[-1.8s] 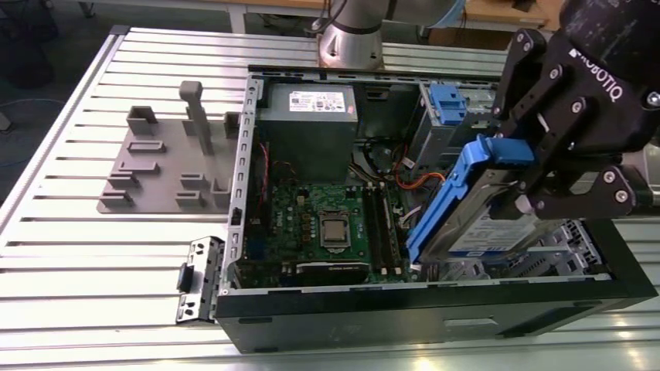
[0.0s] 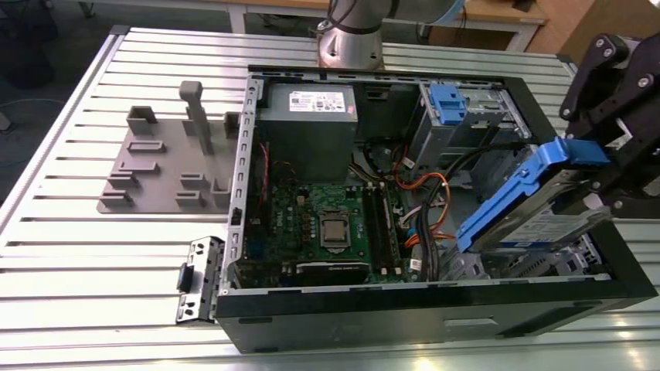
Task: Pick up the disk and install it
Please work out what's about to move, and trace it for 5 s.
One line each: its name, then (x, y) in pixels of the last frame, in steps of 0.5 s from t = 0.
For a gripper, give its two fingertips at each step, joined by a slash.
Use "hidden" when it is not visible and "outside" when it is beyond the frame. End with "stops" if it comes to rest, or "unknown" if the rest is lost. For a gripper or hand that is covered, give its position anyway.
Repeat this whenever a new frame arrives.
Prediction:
hard disk in blue caddy: (559, 204) (577, 205) (589, 207) (592, 207) (592, 207) (592, 207) (585, 203) (578, 199) (576, 198) (575, 199) (570, 203)
gripper: (545, 176)/(557, 205) (564, 178)/(577, 207) (577, 180)/(591, 208) (578, 180)/(592, 209) (578, 180)/(592, 209) (578, 180)/(592, 208) (572, 175)/(585, 202) (564, 173)/(577, 199) (562, 171)/(574, 196) (562, 173)/(574, 199) (557, 178)/(569, 203)

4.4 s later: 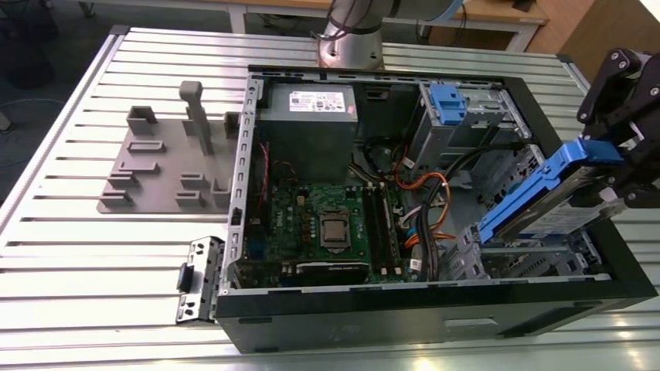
hard disk in blue caddy: (575, 199) (571, 202) (565, 206) (559, 211) (553, 215) (546, 221) (539, 226) (532, 231) (525, 236) (506, 254) (493, 266)
gripper: (562, 173)/(575, 198) (559, 177)/(570, 202) (553, 182)/(564, 207) (546, 188)/(557, 213) (541, 193)/(551, 217) (536, 198)/(546, 222) (532, 202)/(542, 225) (530, 204)/(539, 228) stops

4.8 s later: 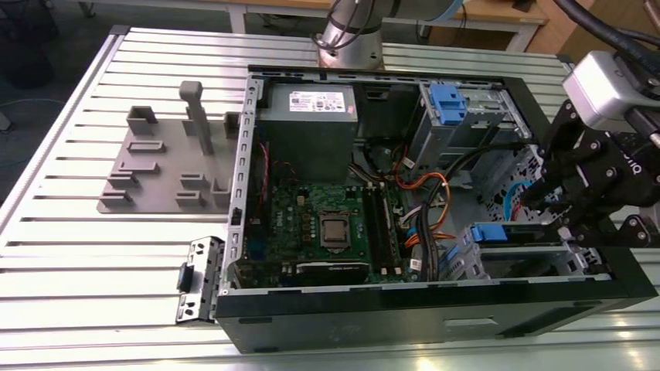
gripper: (528, 198)/(542, 234) (530, 206)/(538, 227) (532, 214)/(535, 219) (533, 216)/(534, 216) (534, 216)/(534, 216) (536, 219)/(536, 219) (541, 223)/(541, 223) (547, 226)/(547, 226) stops

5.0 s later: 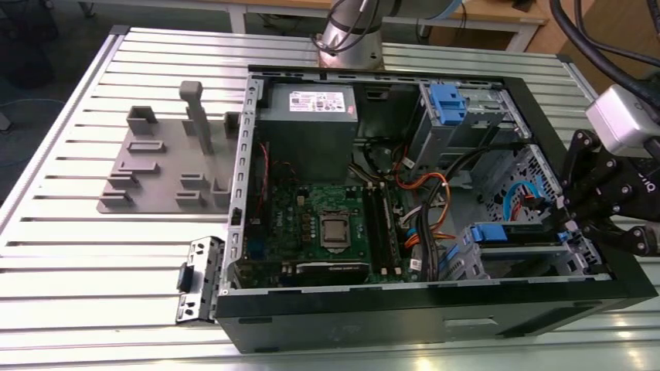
gripper: (550, 225)/(550, 226) (547, 218)/(553, 234) (545, 212)/(556, 239) (546, 213)/(557, 239) (548, 213)/(559, 240) (552, 213)/(563, 240) (556, 213)/(567, 240) (559, 213)/(570, 240) (564, 212)/(576, 238) (566, 207)/(577, 232) (558, 192)/(569, 216)

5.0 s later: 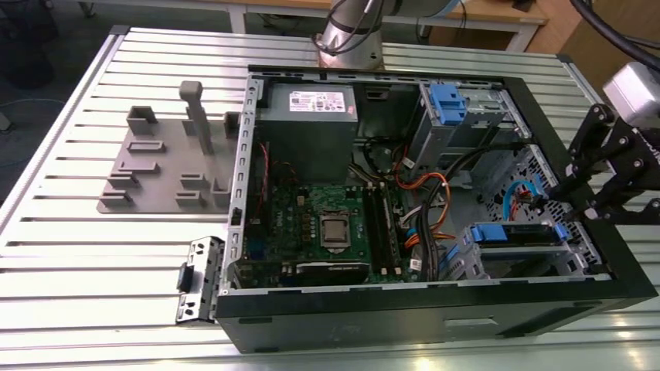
gripper: (558, 192)/(569, 216) (559, 187)/(570, 211) (561, 185)/(572, 209) (556, 183)/(567, 206) (553, 184)/(563, 207) (551, 188)/(562, 210) (552, 188)/(562, 211) (554, 195)/(559, 204) (555, 197)/(558, 202) (555, 198)/(557, 203) (551, 203)/(553, 208)

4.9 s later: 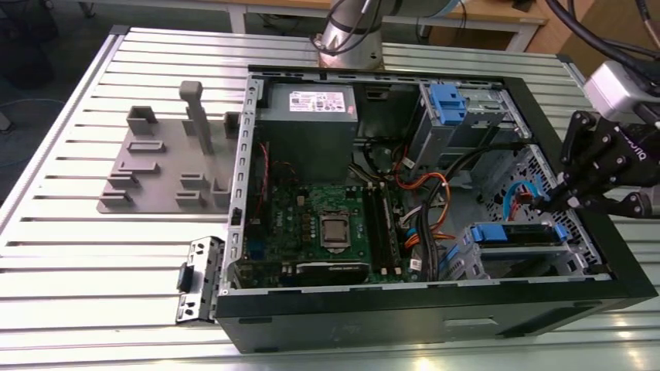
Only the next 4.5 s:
gripper: (551, 201)/(553, 206) (552, 208)/(554, 213) (550, 213)/(552, 218) (549, 216)/(551, 221) (547, 218)/(550, 223) (545, 219)/(547, 224) (543, 219)/(545, 224) (541, 220)/(543, 225) stops

